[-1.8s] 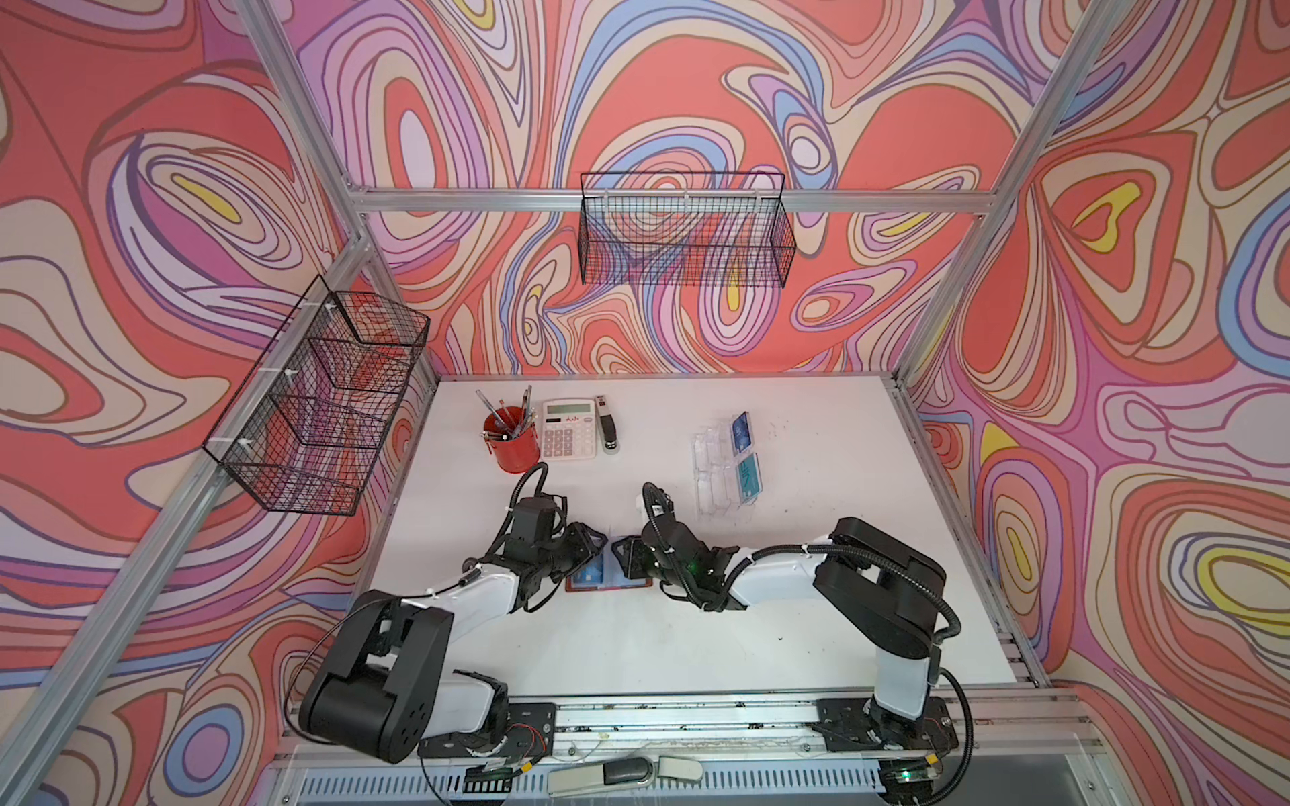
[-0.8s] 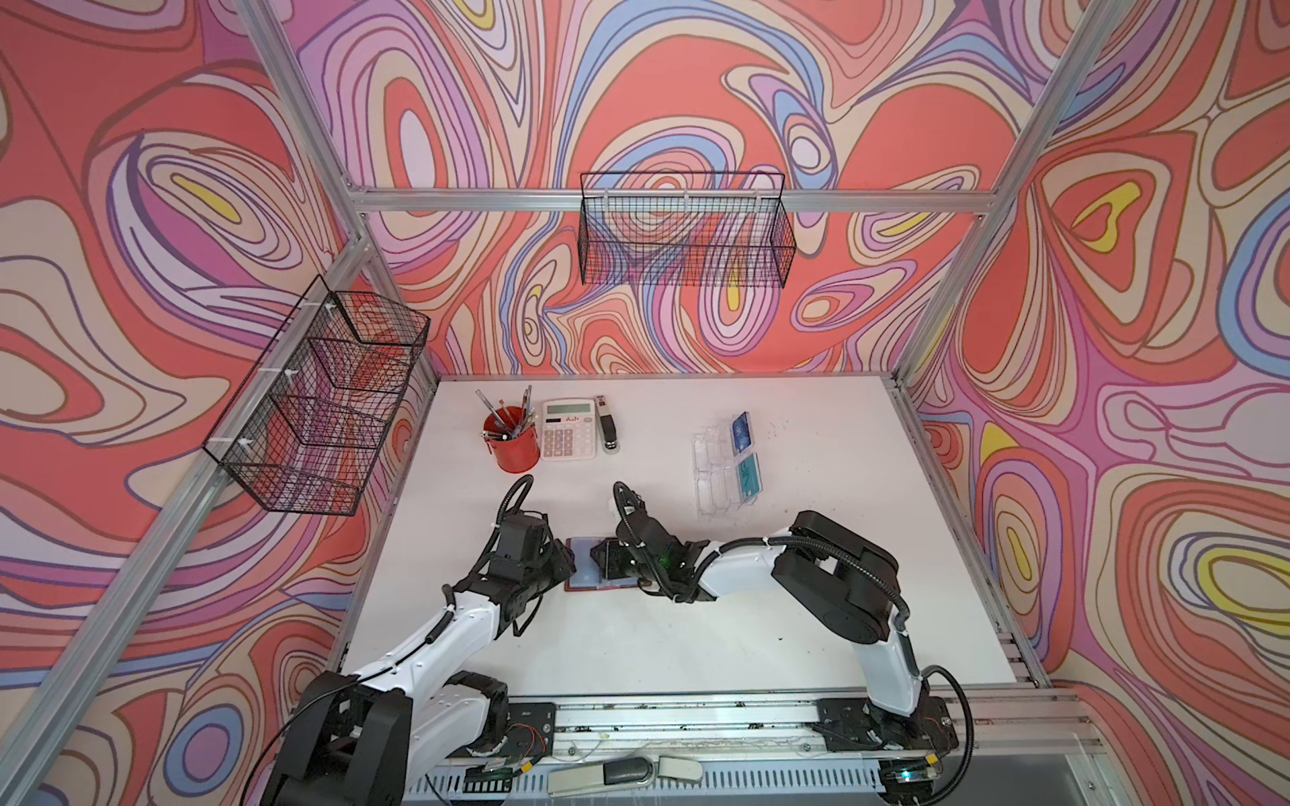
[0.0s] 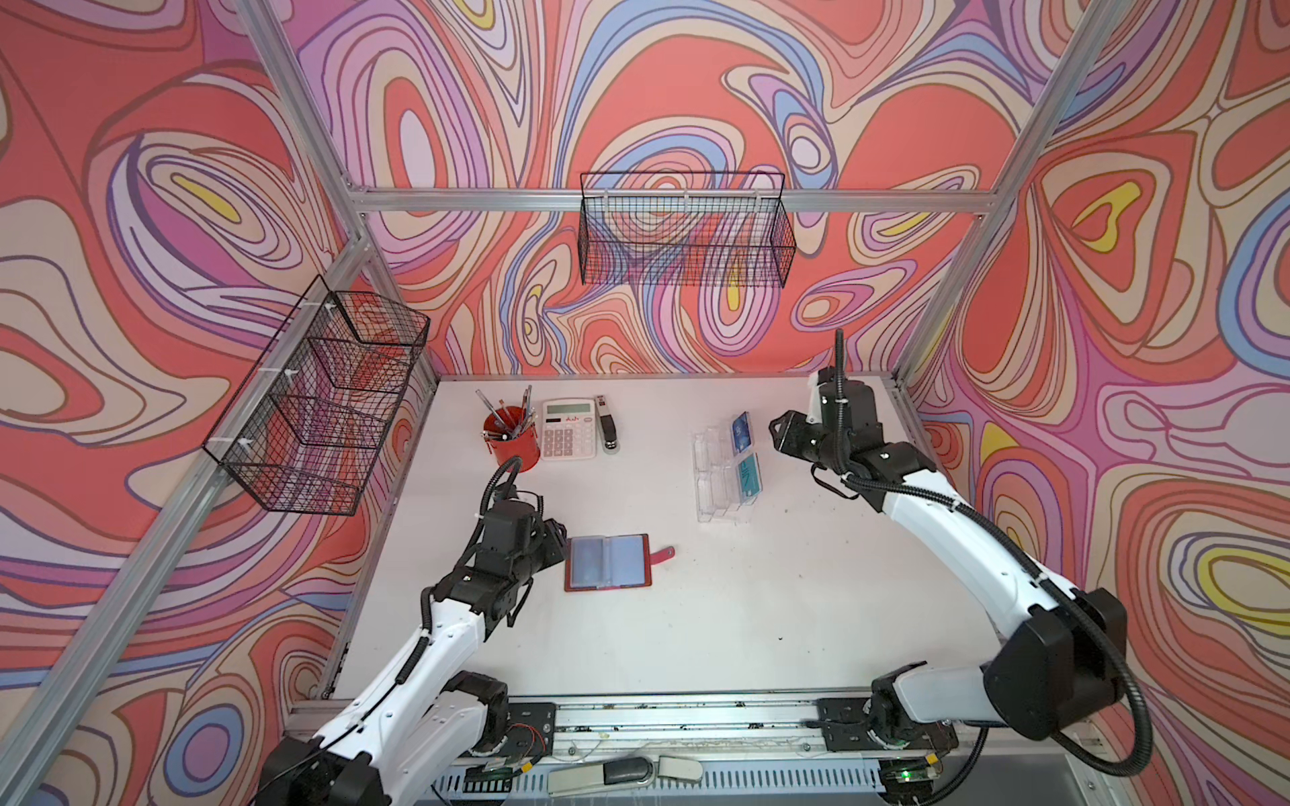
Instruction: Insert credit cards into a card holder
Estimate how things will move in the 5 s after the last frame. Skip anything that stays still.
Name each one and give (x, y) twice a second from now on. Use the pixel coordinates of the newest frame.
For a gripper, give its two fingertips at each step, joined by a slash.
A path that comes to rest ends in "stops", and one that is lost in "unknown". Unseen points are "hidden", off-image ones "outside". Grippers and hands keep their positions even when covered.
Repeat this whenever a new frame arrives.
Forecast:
robot's left gripper: (543, 538)/(564, 529) (505, 552)/(533, 539) stops
robot's right gripper: (769, 426)/(785, 431) (753, 467)/(765, 470) (747, 472)/(755, 474) (743, 476)/(750, 478) (742, 472)/(748, 474) (743, 470)/(745, 471) (745, 469)/(746, 470) (746, 468)/(746, 468) (746, 466)/(756, 469) (735, 467)/(743, 469) (723, 472)/(731, 474)

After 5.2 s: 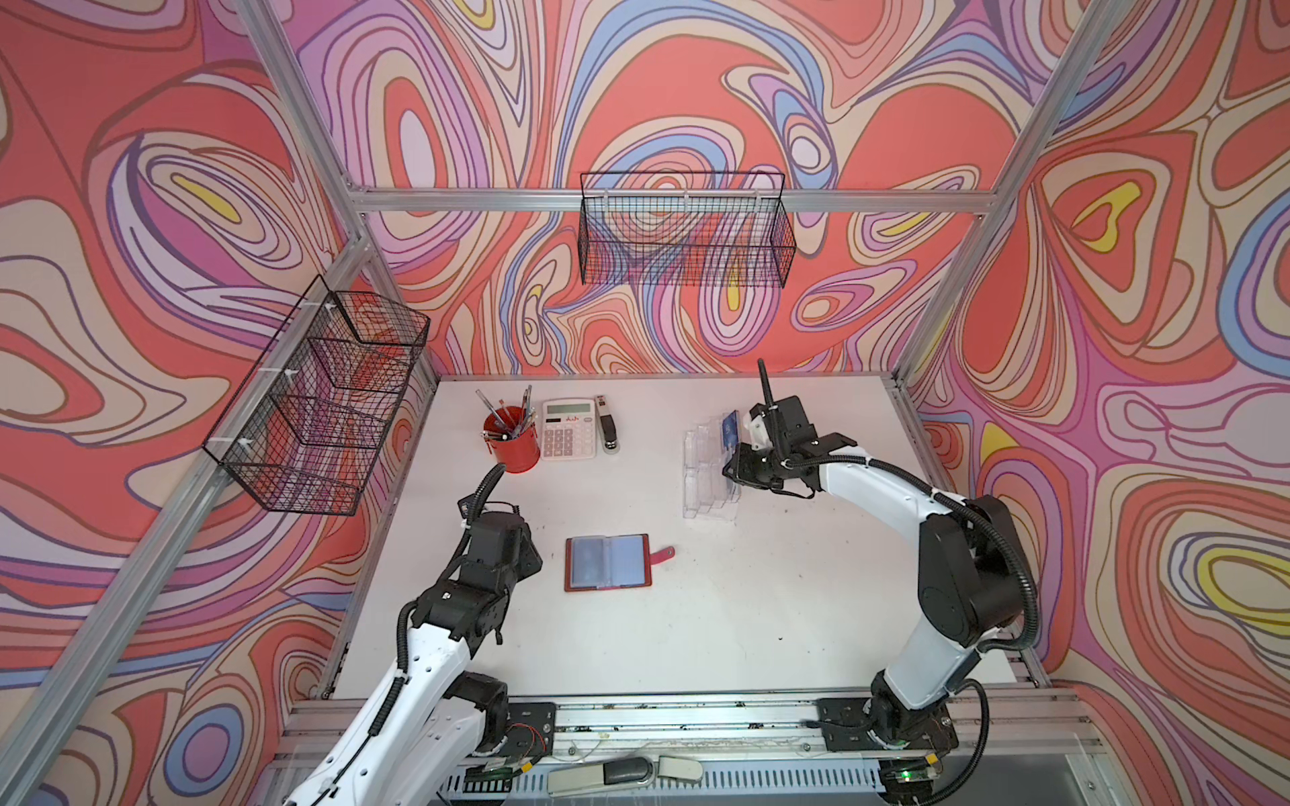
robot's right gripper: (724, 472)/(730, 474) (722, 470)/(726, 471) (720, 469)/(724, 471) (719, 467)/(725, 469) (720, 464)/(725, 465) (740, 409)/(757, 415) (721, 427)/(731, 431) (720, 424)/(725, 426) (711, 422)/(718, 425) stops

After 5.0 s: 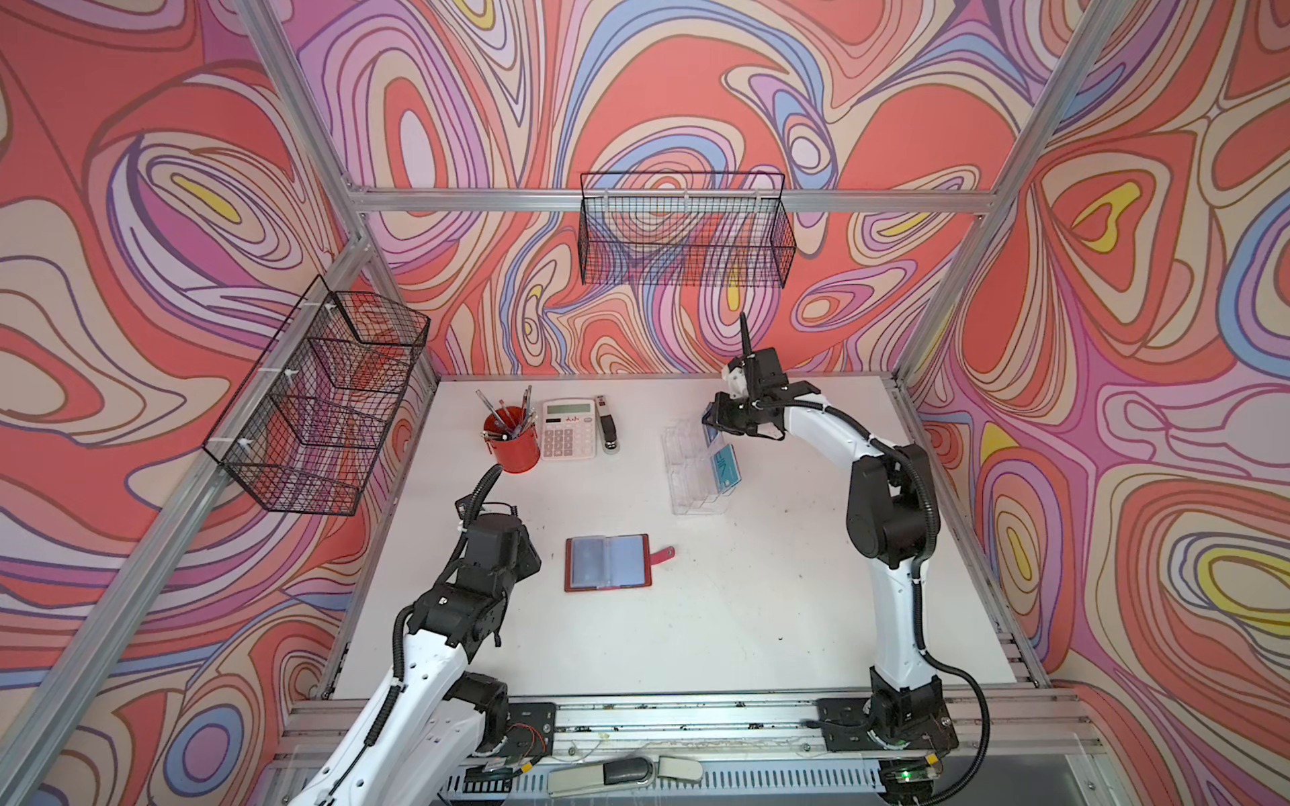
robot's right gripper: (703, 421)/(709, 423) (704, 423)/(708, 424) (703, 419)/(708, 421) (704, 419)/(708, 420) (706, 414)/(709, 415) (735, 437)/(745, 439) (717, 460)/(726, 461) (724, 453)/(734, 454) (721, 463)/(731, 465) (714, 463)/(724, 464) (713, 470)/(722, 471)

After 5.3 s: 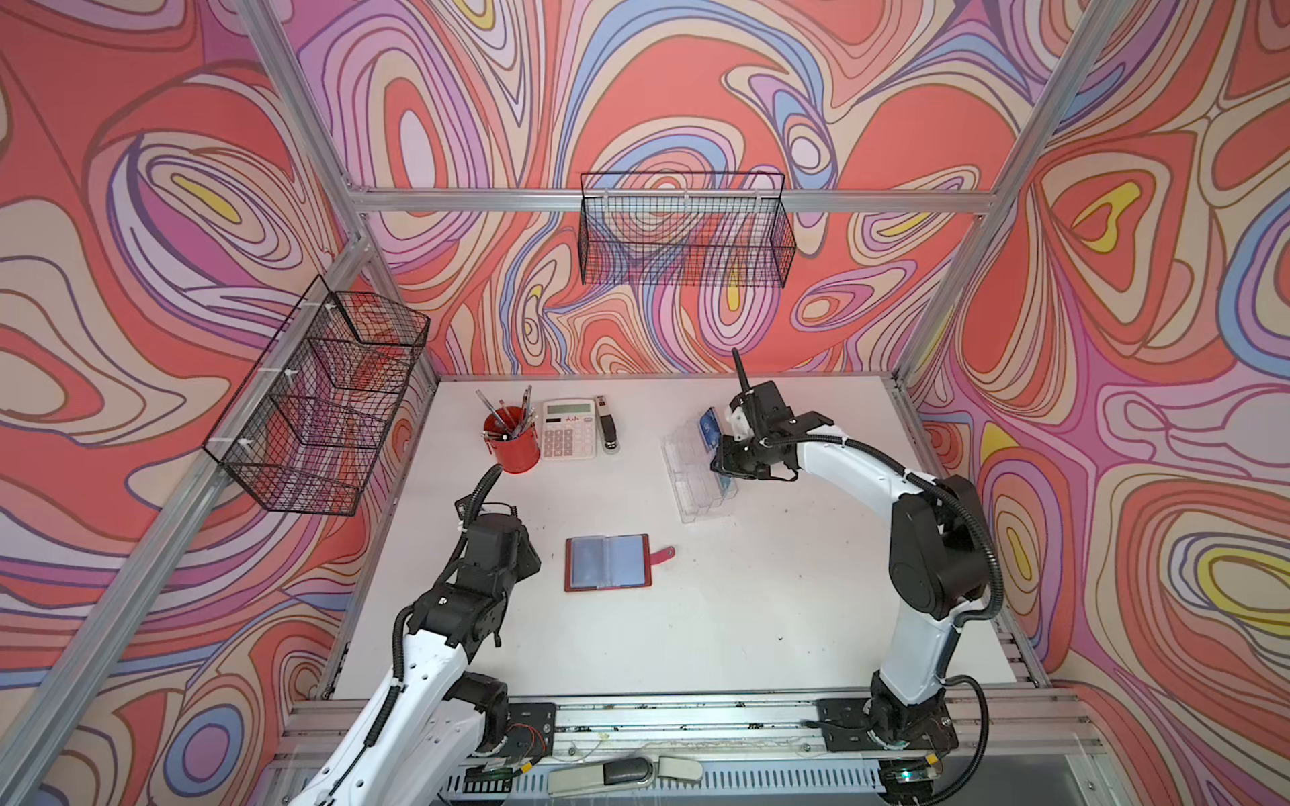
blue credit card: (724, 474) (720, 469) (723, 463) (736, 447) (650, 508) (619, 537) (614, 550) stops
robot's left gripper: (498, 551)/(525, 537) (498, 551)/(525, 537) (498, 551)/(525, 537) (502, 556)/(528, 543) (527, 559)/(551, 545) (542, 568)/(562, 554) stops
robot's right gripper: (711, 467)/(720, 468) (711, 462)/(718, 463) (718, 458)/(719, 458) (736, 446)/(736, 446) (655, 500)/(655, 500) (618, 542)/(618, 542) (613, 547)/(613, 547) stops

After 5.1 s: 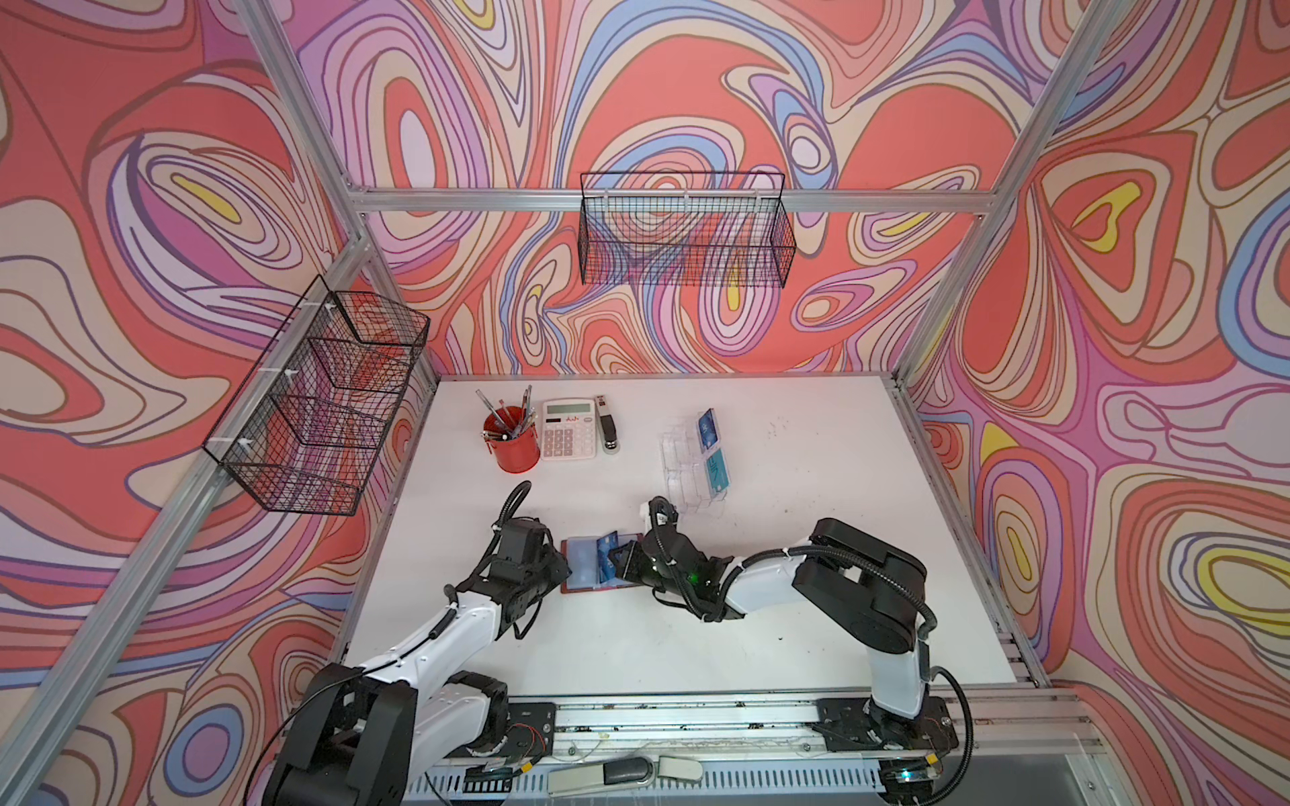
robot's left gripper: (548, 572)/(565, 559) (549, 571)/(565, 557) (549, 569)/(564, 555) (549, 565)/(563, 551) (547, 568)/(561, 553) (548, 568)/(561, 553) (547, 569)/(561, 554) (555, 563)/(569, 548) (574, 566)/(588, 553) stops
robot's right gripper: (610, 553)/(610, 553) (604, 556)/(604, 556) (598, 558)/(598, 558) (589, 561)/(589, 561) (592, 557)/(592, 557) (589, 558)/(589, 558) (597, 556)/(609, 559) (609, 550)/(627, 554) (621, 553)/(642, 556) (605, 557)/(618, 559) (603, 556)/(613, 557)

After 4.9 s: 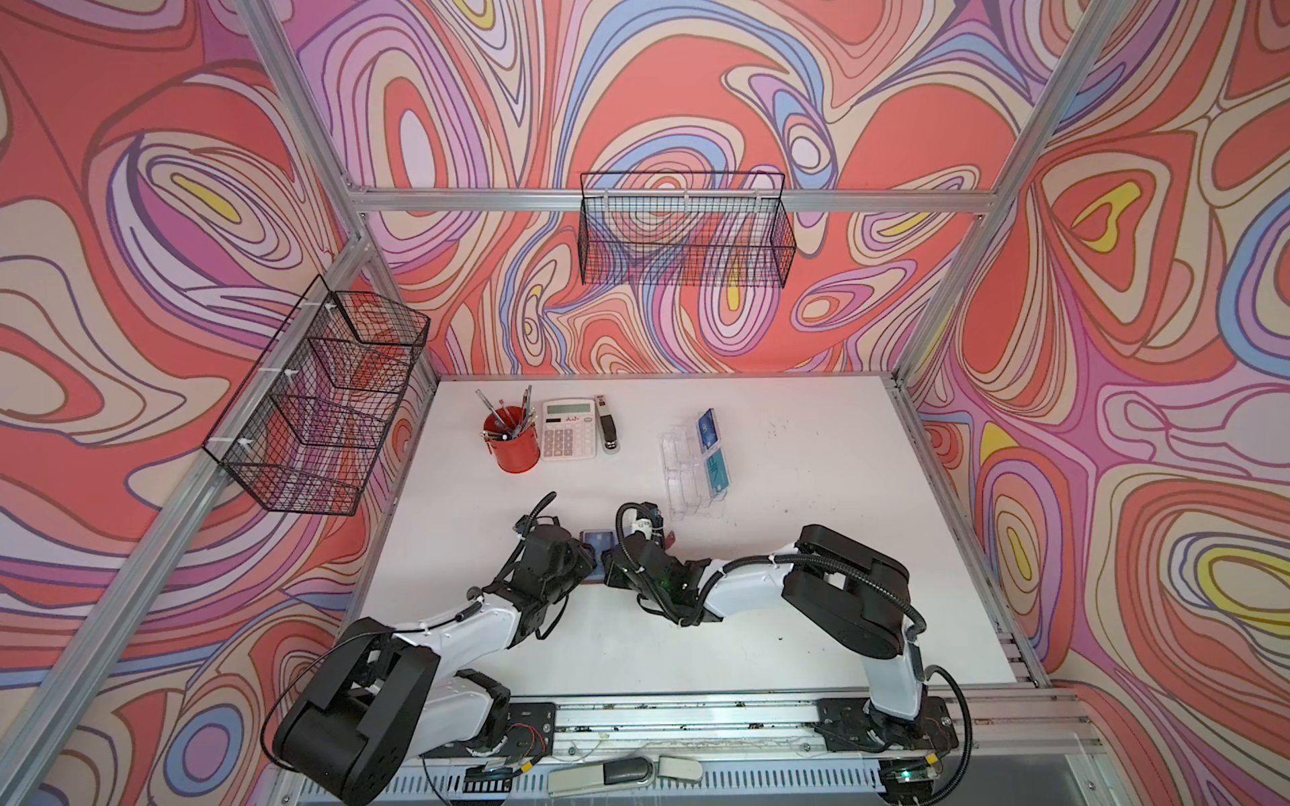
robot's left gripper: (580, 562)/(593, 549) (568, 572)/(584, 558) (579, 566)/(596, 554) (591, 561)/(607, 550) (609, 544)/(624, 535) (625, 549)/(639, 542) (620, 549)/(635, 543) (620, 548)/(635, 542) (620, 548)/(635, 542) (620, 548)/(635, 542) (586, 539)/(608, 531)
robot's right gripper: (603, 556)/(610, 557) (628, 536)/(638, 538) (651, 558)/(654, 559) (649, 554)/(650, 554) (638, 555)/(639, 556) (631, 560)/(634, 561) (653, 542)/(661, 544) stops

